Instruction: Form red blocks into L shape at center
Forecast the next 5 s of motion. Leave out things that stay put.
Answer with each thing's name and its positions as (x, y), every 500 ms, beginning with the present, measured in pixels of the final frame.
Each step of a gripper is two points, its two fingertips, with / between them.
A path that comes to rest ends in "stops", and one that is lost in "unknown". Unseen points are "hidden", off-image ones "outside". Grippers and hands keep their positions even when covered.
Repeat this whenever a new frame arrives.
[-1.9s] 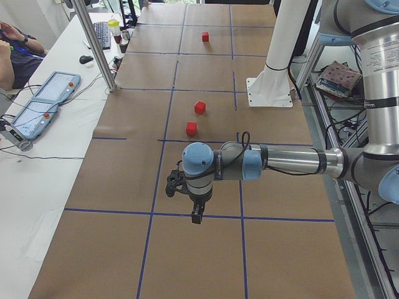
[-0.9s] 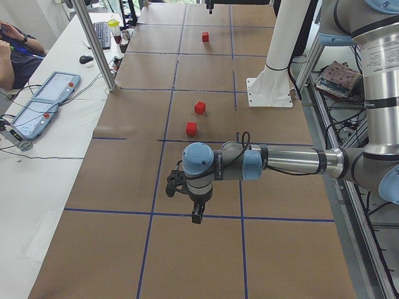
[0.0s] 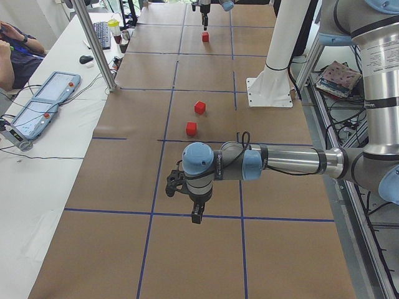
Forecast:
red cube: (205, 37) (205, 37) (205, 37) (205, 36) (204, 45) (203, 59) (202, 73) (203, 81) (204, 83) (205, 85) (205, 87)
robot's right gripper: (205, 31)/(204, 26) (205, 36)/(203, 30) (207, 39)/(205, 33) (207, 40)/(206, 37) (204, 41)/(203, 38) (200, 59)/(200, 55) (202, 79)/(203, 74) (205, 90)/(206, 84) (206, 91)/(207, 86) stops

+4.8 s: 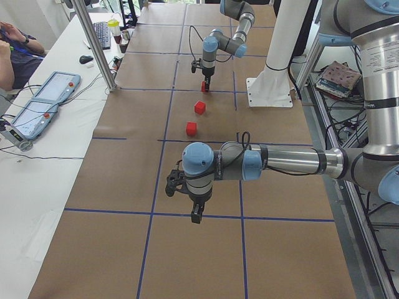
robot's left gripper: (198, 219)/(204, 196) (199, 219)/(204, 196) (198, 219)/(204, 196) (198, 218)/(204, 195) (190, 211)/(197, 190) (173, 191)/(184, 172) (169, 167)/(181, 150) (167, 139)/(180, 126) (173, 112)/(184, 100) (188, 105)/(197, 95) (193, 107)/(200, 98)
robot's right gripper: (207, 92)/(207, 87) (206, 94)/(207, 88) (207, 94)/(207, 86) (202, 86)/(202, 77) (186, 62)/(187, 55) (178, 36)/(176, 29) (192, 12)/(188, 7) outside outside stops

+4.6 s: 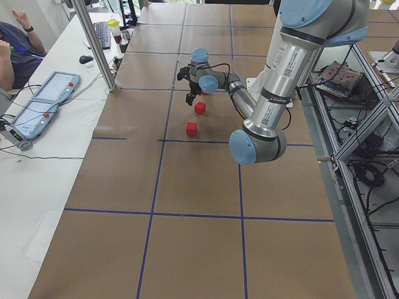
red cube: (200, 108) (200, 108) (200, 108) (200, 108) (200, 107) (197, 102) (192, 95) (189, 89) (192, 88) (194, 88) (196, 88)
robot's left gripper: (190, 105)/(198, 96) (194, 108)/(200, 98) (195, 110)/(201, 101) (195, 112)/(201, 103) (196, 112)/(202, 105) (194, 106)/(197, 101) (190, 97)/(191, 91) (187, 93)/(188, 88) (192, 92)/(193, 87) stops

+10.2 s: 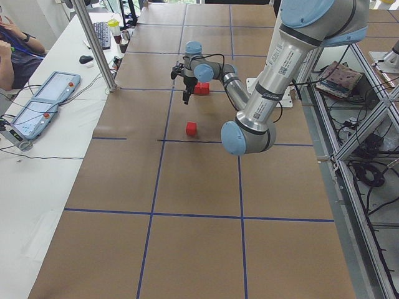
red cube: (191, 129) (191, 129) (191, 129) (191, 129) (191, 129) (191, 129) (191, 129) (189, 117) (186, 102) (190, 95) (194, 90)
robot's left gripper: (186, 104)/(192, 95) (184, 119)/(189, 108) (187, 126)/(191, 115) (188, 129)/(191, 118) (188, 132)/(192, 122) (187, 135)/(190, 124) (191, 133)/(192, 125) (190, 125)/(190, 118) (189, 108)/(184, 102) (196, 98)/(188, 96) (199, 94)/(191, 93)

